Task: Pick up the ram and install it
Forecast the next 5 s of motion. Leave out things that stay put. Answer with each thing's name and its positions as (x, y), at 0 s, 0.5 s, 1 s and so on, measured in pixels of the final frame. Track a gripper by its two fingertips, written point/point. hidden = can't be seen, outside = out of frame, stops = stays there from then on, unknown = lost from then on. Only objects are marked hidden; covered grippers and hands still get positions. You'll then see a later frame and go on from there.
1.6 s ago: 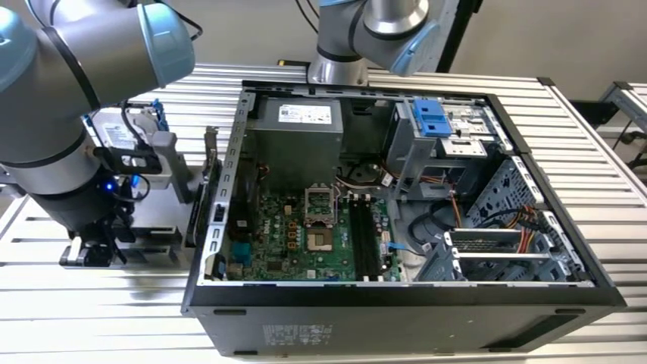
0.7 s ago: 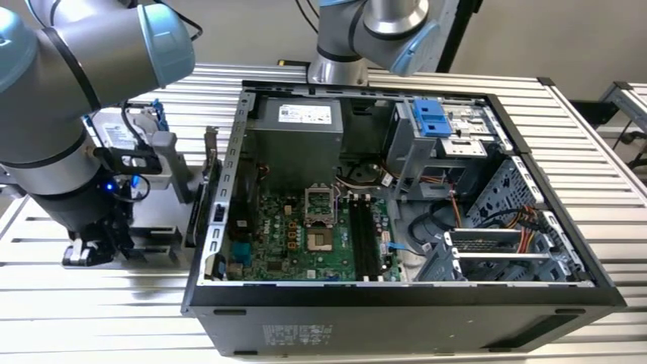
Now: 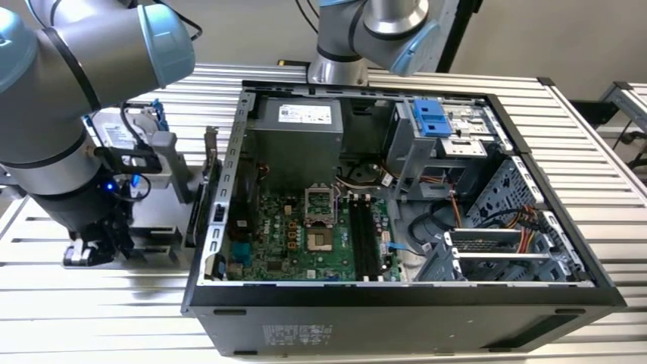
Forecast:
gripper: (130, 222)/(108, 276) (129, 222)/(108, 276) (129, 222)/(108, 276) (129, 222)/(108, 276) (122, 252)/(122, 252) (122, 252)/(122, 252) (122, 252)/(122, 252) (121, 250)/(121, 250) (119, 248)/(119, 248) stops

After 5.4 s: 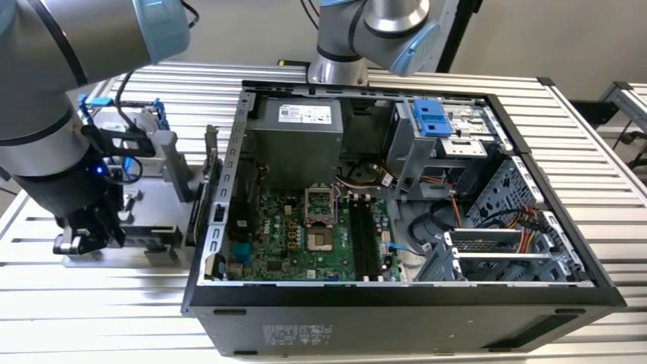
RAM stick: (114, 240) (112, 237) (110, 235) (107, 233) (105, 231) (103, 229) (100, 227) (98, 225) (96, 222) (94, 221) (91, 218)
gripper: (115, 242)/(115, 242) (114, 240)/(114, 240) (112, 238)/(112, 238) (110, 236)/(110, 236) (109, 234)/(109, 234) (107, 231)/(107, 231) (105, 229)/(105, 229) (103, 226)/(103, 226) (101, 224)/(101, 224) (100, 221)/(100, 221) (98, 219)/(98, 219)

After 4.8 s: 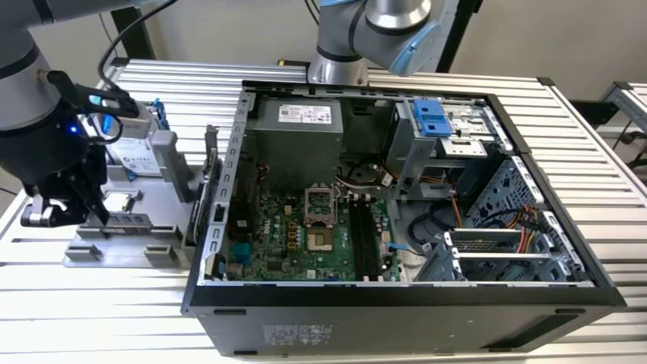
RAM stick: (92, 219) (90, 216) (88, 213) (87, 210) (84, 205) (82, 203) (80, 199) (78, 195) (76, 191) (73, 187) (69, 183)
gripper: (99, 220)/(99, 220) (96, 217)/(96, 217) (94, 213)/(94, 213) (91, 209)/(91, 209) (89, 206)/(89, 206) (86, 203)/(86, 203) (84, 199)/(84, 199) (81, 196)/(81, 196) (78, 192)/(78, 192) (75, 187)/(75, 187) (72, 182)/(72, 182)

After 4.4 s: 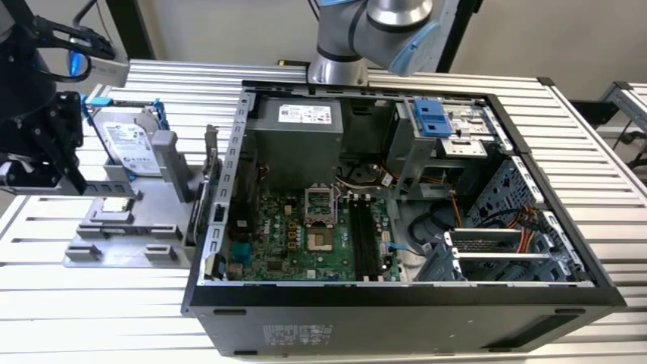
RAM stick: (74, 188) (70, 184) (66, 179) (62, 174) (58, 170) (56, 167) (54, 164) (54, 164) (56, 164) (63, 164) (70, 164)
gripper: (76, 188)/(76, 188) (72, 183)/(72, 183) (69, 178)/(69, 178) (65, 174)/(65, 174) (62, 169)/(62, 169) (58, 164)/(58, 164) (57, 163)/(57, 163) (57, 163)/(57, 163) (57, 163)/(57, 163) (62, 163)/(62, 163) (72, 163)/(72, 163)

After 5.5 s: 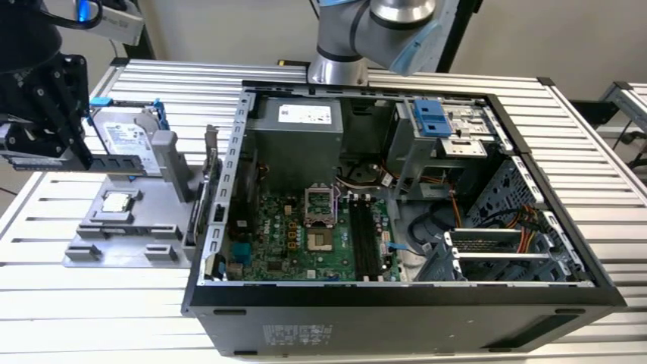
RAM stick: (77, 164) (87, 164) (98, 164) (109, 164) (121, 164) (132, 164) (145, 164) (156, 164) (167, 164) (178, 164) (188, 164)
gripper: (82, 163)/(82, 163) (94, 163)/(94, 163) (107, 163)/(107, 163) (118, 164)/(118, 164) (130, 164)/(130, 164) (142, 164)/(142, 164) (153, 164)/(153, 164) (165, 164)/(165, 164) (178, 165)/(178, 165) (191, 165)/(191, 165) (204, 165)/(204, 165)

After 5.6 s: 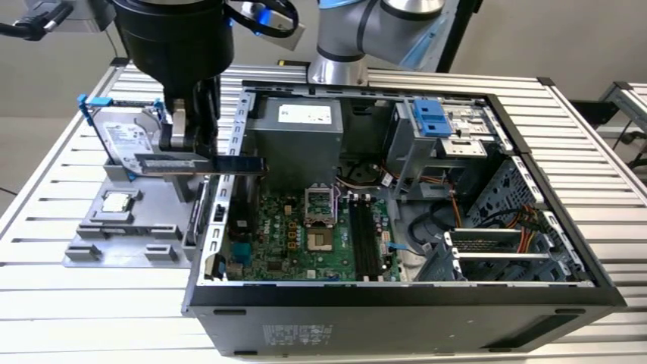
RAM stick: (200, 164) (207, 164) (214, 164) (221, 164) (229, 164) (238, 165) (243, 165) (248, 165) (253, 165) stops
gripper: (210, 165)/(210, 165) (215, 165)/(215, 165) (221, 166)/(221, 166) (230, 166)/(230, 166) (239, 166)/(239, 166) (246, 166)/(246, 166) (252, 166)/(252, 166) (257, 166)/(257, 166) stops

